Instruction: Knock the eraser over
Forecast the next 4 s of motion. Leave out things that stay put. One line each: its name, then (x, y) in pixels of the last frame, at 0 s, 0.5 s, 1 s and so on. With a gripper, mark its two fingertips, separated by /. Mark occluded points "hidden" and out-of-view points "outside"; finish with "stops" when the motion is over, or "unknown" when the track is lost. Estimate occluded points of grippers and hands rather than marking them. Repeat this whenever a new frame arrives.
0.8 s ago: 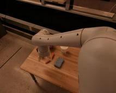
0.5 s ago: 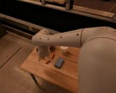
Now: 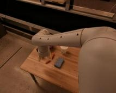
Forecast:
black and gray eraser: (40, 53) (40, 53) (40, 53) (40, 53) (40, 53) (40, 53) (39, 53) (37, 56) (34, 59)
robot's right gripper: (41, 61)/(52, 60) (41, 61)/(52, 60) (41, 61)/(52, 60) (40, 58)/(51, 58) (44, 52)/(54, 55) (44, 52)/(53, 54) (40, 50)/(50, 51) (38, 52)/(47, 54) (40, 52)/(50, 53)

